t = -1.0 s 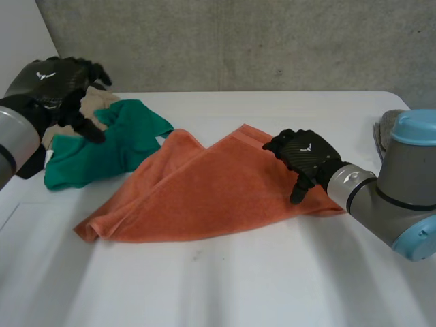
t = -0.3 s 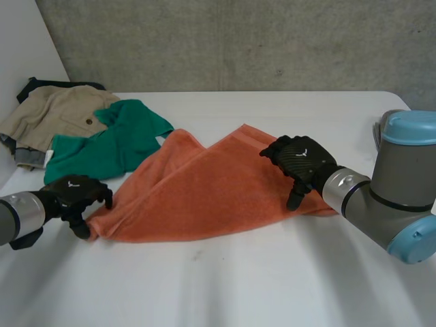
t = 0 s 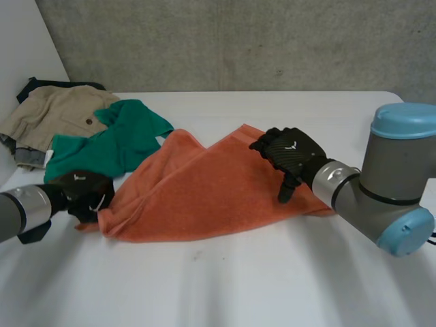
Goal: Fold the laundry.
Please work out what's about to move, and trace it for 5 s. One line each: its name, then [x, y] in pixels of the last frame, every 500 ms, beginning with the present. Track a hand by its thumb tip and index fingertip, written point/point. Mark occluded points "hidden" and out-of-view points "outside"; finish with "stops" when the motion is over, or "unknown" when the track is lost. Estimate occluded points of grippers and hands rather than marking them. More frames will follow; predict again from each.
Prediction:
orange towel: [221, 189] [233, 186] [236, 188] [234, 191] [233, 190] [225, 187] [227, 179] [230, 172] [231, 166] [227, 163] [225, 165]
left robot hand: [94, 219]/[104, 208] [100, 152]/[109, 139] [117, 148]/[131, 112] [139, 228]/[161, 182] [146, 234]/[156, 217] [108, 184]/[115, 169] [115, 177]/[122, 164] [122, 171]/[128, 158] [107, 143]/[114, 129] [102, 127]/[108, 112] [100, 115]/[106, 101]
right robot hand: [282, 200]/[250, 147] [244, 165]/[219, 129] [255, 137]/[236, 89] [279, 181]/[258, 127] [274, 190]/[250, 139] [233, 185]/[196, 141] [260, 187]/[230, 142] [286, 189]/[264, 143] [315, 202]/[308, 167] [291, 219]/[291, 186] [304, 190]/[301, 163]

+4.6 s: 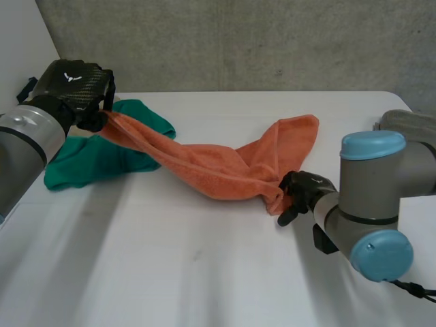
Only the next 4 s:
orange towel: [226, 162] [224, 166] [222, 169] [234, 74] [228, 89] [221, 144] [223, 149] [245, 203] [244, 183]
left robot hand: [102, 124]/[108, 110] [99, 112]/[106, 98] [96, 99]/[104, 86] outside [114, 159]/[121, 148] [111, 159]/[118, 147] [106, 158]/[114, 146] [89, 255]/[106, 243] [116, 151]/[127, 138]
right robot hand: [281, 223]/[282, 190] [312, 180]/[307, 154] [343, 138]/[331, 119] outside [331, 176]/[320, 160] [332, 184]/[324, 168] [333, 197]/[332, 180] [426, 257]/[390, 236] [395, 168]/[377, 148]

